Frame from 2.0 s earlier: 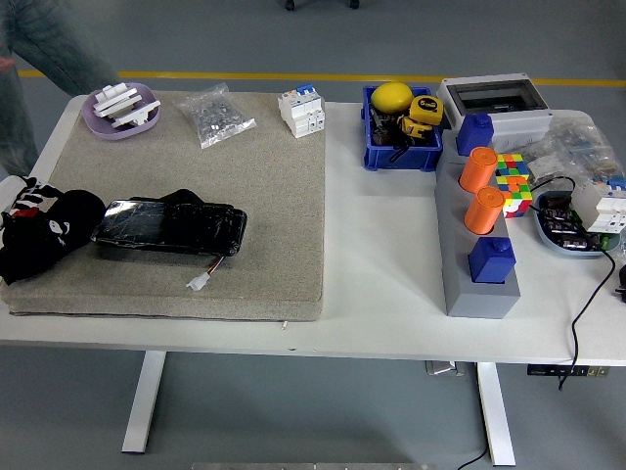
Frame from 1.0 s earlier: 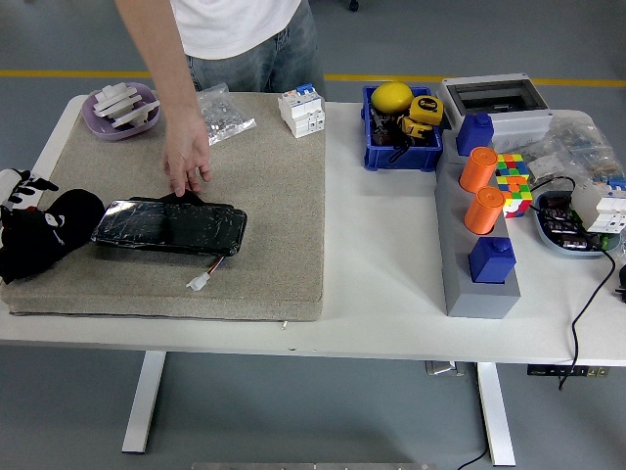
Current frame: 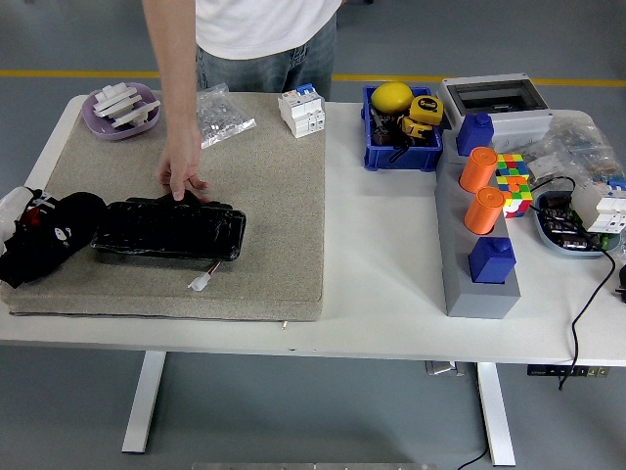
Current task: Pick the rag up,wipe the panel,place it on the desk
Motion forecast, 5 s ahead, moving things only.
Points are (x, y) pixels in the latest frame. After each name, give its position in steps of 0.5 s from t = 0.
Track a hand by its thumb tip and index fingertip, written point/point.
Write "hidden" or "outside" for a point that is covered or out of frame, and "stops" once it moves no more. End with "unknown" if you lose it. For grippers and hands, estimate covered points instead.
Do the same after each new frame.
black rag with red patch: (50, 239) (43, 237) (29, 203) (64, 212) (101, 217) (149, 223) (196, 231) (204, 232) (170, 223) (134, 217) (106, 215)
left robot hand: (74, 233)/(62, 207) (64, 233)/(48, 208) (46, 201)/(28, 170) (85, 207)/(70, 178) (119, 213)/(106, 183) (166, 221)/(156, 189) (212, 234)/(207, 198) (218, 235)/(213, 199) (181, 225)/(174, 190) (143, 217)/(133, 184) (112, 215)/(100, 183)
human hand on the right: (340, 0)/(341, 4) (346, 16)/(336, 27) (343, 13)/(335, 25) (340, 11)/(334, 23) (340, 11)/(334, 23) (340, 11)/(334, 23) (340, 11)/(334, 23) (339, 11)/(333, 23) (339, 11)/(333, 23) (339, 9)/(333, 22) (339, 5)/(334, 17)

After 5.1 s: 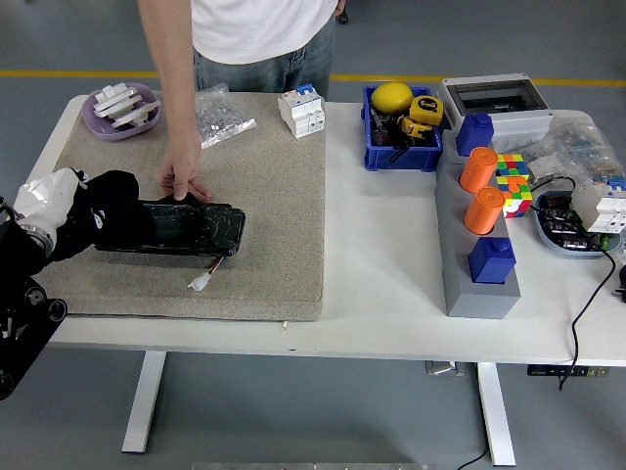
black rag with red patch: (101, 214) (136, 217) (191, 226) (220, 230) (204, 226) (160, 219) (119, 215) (105, 214) (137, 217) (186, 223) (213, 229)
left robot hand: (106, 214)/(93, 183) (145, 218)/(135, 184) (201, 230)/(198, 195) (233, 236)/(231, 199) (215, 231)/(210, 194) (167, 222)/(160, 187) (125, 216)/(114, 183) (113, 215)/(102, 182) (148, 218)/(140, 184) (196, 226)/(191, 190) (225, 234)/(221, 197)

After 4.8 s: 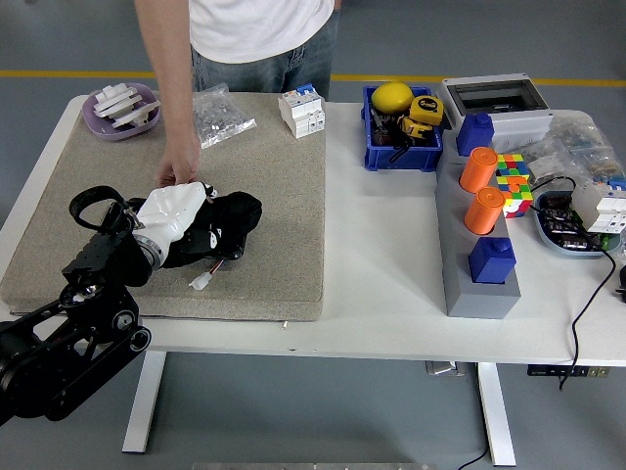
black rag with red patch: (209, 228) (218, 229) (182, 223) (135, 218) (101, 215) (71, 219) (51, 223) (52, 235) stops
left robot hand: (221, 234)/(217, 196) (231, 235)/(227, 198) (191, 228)/(184, 192) (143, 221)/(132, 187) (104, 218)/(91, 186) (82, 221)/(63, 189) (68, 224)/(47, 193) (75, 241)/(55, 203) (66, 239)/(48, 195) (55, 215)/(29, 168) (48, 162)/(11, 119)
human hand on the left: (181, 201)/(208, 203) (181, 200)/(208, 202) (181, 200)/(208, 202) (181, 200)/(209, 202) (180, 199)/(209, 202) (181, 198)/(209, 202) (179, 163)/(205, 168) (169, 22)/(192, 33) outside outside outside
human hand on the right: (337, 2)/(335, 10) (336, 2)/(334, 10) (336, 2)/(334, 9) (336, 2)/(334, 9) (336, 2)/(334, 9) (336, 1)/(334, 8) (322, 1)/(321, 6) (273, 4)/(281, 12) outside outside outside

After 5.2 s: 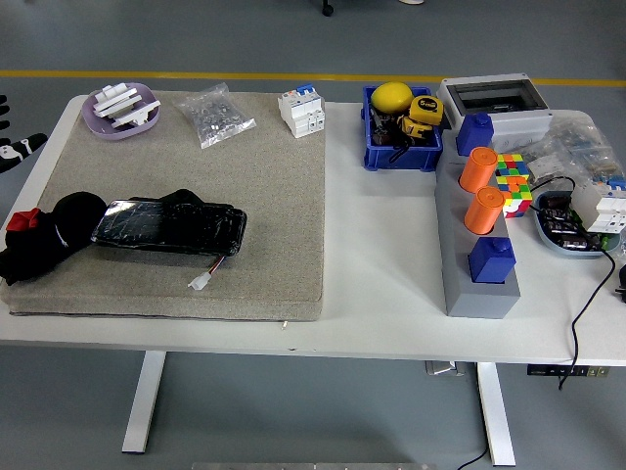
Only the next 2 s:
left robot hand: (46, 137)/(7, 98) (36, 126)/(1, 92) (28, 114)/(1, 88) (23, 108)/(1, 87) (16, 104)/(0, 85)

